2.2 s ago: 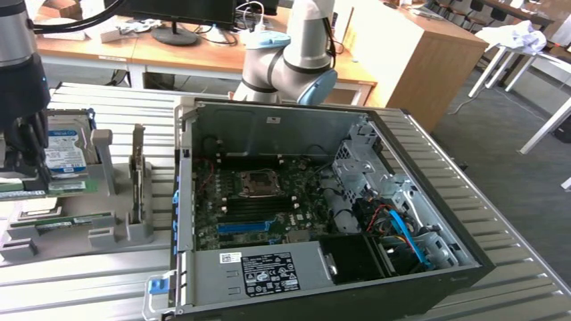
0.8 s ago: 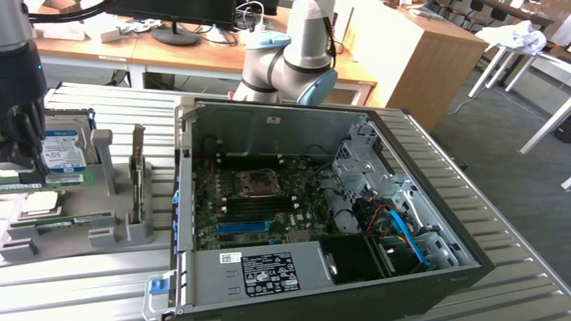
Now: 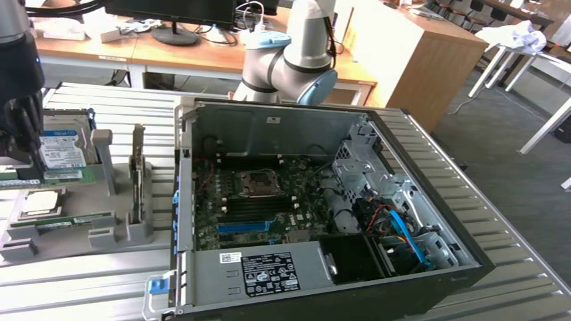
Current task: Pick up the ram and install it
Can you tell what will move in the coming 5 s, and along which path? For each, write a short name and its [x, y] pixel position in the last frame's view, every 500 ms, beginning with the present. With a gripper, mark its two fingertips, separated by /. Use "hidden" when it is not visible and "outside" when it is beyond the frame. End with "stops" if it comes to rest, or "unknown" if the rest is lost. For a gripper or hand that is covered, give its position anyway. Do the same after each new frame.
green RAM stick: [31, 178] [30, 177] [29, 174] [28, 171] [26, 168] [24, 164] [22, 161] [20, 157] [19, 154] [17, 151] [17, 146]
gripper: [34, 175]/[33, 176] [33, 173]/[32, 173] [31, 170]/[31, 171] [30, 167]/[30, 168] [29, 164]/[28, 165] [27, 161]/[27, 162] [26, 157]/[25, 158] [24, 153]/[24, 154] [22, 150]/[22, 151] [21, 146]/[20, 147] [19, 143]/[19, 144]

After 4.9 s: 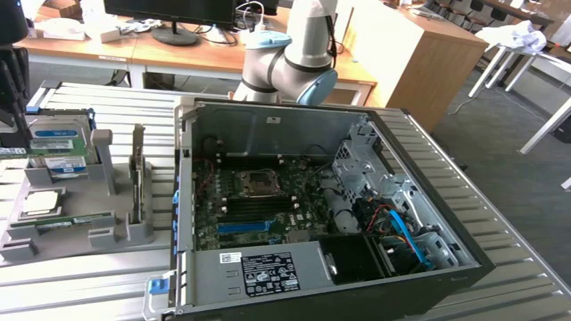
green RAM stick: [16, 147] [19, 140] [20, 136] [19, 132] [18, 128] [20, 128] [22, 128] [24, 128] [30, 128] [37, 128] [42, 129]
gripper: [19, 143]/[19, 144] [23, 137]/[22, 138] [26, 132]/[25, 132] [25, 130]/[25, 131] [23, 124]/[22, 125] [23, 124]/[22, 125] [24, 124]/[24, 125] [30, 124]/[30, 125] [36, 125]/[36, 126] [42, 125]/[42, 126] [47, 125]/[47, 126]

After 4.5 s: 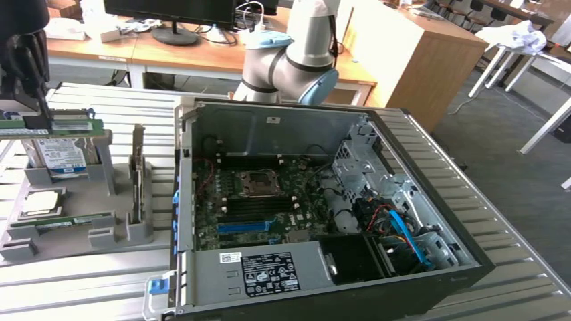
green RAM stick: [37, 128] [42, 129] [47, 129] [52, 129] [57, 129] [62, 130] [66, 130] [71, 130] [75, 130] [80, 131] [85, 131]
gripper: [42, 125]/[42, 126] [47, 125]/[47, 126] [52, 125]/[52, 126] [58, 125]/[57, 126] [63, 126]/[62, 127] [68, 126]/[67, 127] [72, 126]/[72, 127] [77, 126]/[77, 127] [83, 126]/[82, 127] [88, 127]/[87, 127] [93, 127]/[92, 128]

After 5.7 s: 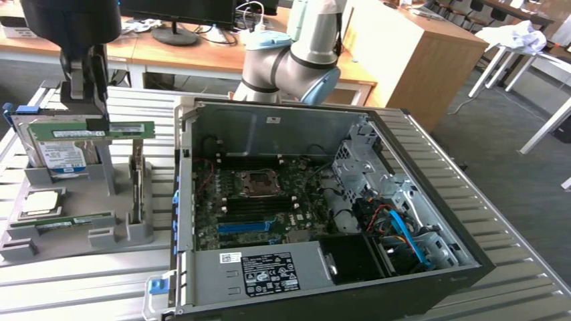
green RAM stick: [92, 131] [97, 131] [103, 132] [107, 132] [112, 132] [116, 132] [120, 132] [125, 132] [130, 132] [135, 133] [139, 133]
gripper: [100, 127]/[99, 128] [104, 127]/[104, 128] [109, 127]/[109, 128] [113, 127]/[113, 128] [117, 128]/[117, 129] [121, 128]/[121, 129] [126, 128]/[126, 129] [131, 128]/[131, 129] [136, 128]/[136, 129] [140, 128]/[140, 129] [144, 129]/[144, 130]

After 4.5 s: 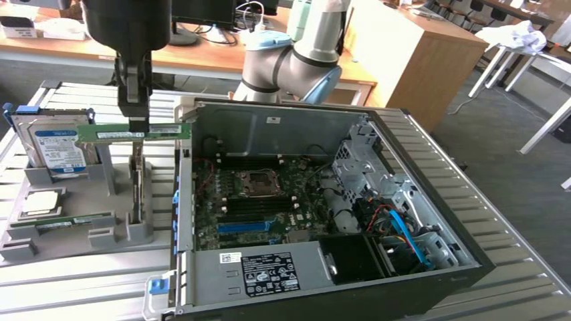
green RAM stick: [135, 133] [139, 133] [144, 133] [148, 133] [154, 133] [161, 134] [166, 134] [170, 134] [175, 134] [180, 134] [185, 134]
gripper: [140, 128]/[140, 129] [144, 129]/[144, 130] [149, 129]/[149, 130] [154, 129]/[154, 130] [159, 129]/[159, 130] [164, 129]/[164, 130] [170, 130]/[170, 130] [176, 130]/[176, 131] [180, 130]/[180, 131] [185, 130]/[185, 131] [190, 130]/[190, 131]

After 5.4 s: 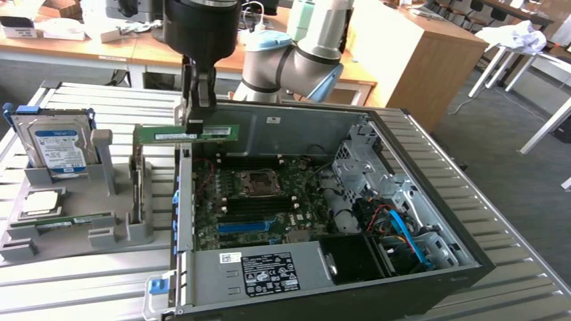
green RAM stick: [188, 135] [192, 135] [196, 135] [200, 135] [203, 135] [207, 135] [210, 135] [213, 135] [216, 135] [220, 136] [222, 136]
gripper: [193, 130]/[194, 131] [197, 131]/[198, 131] [201, 131]/[201, 132] [205, 131]/[205, 132] [208, 131]/[208, 132] [211, 131]/[212, 132] [215, 131]/[215, 132] [218, 131]/[218, 132] [221, 131]/[221, 132] [224, 132]/[224, 132] [227, 132]/[227, 133]

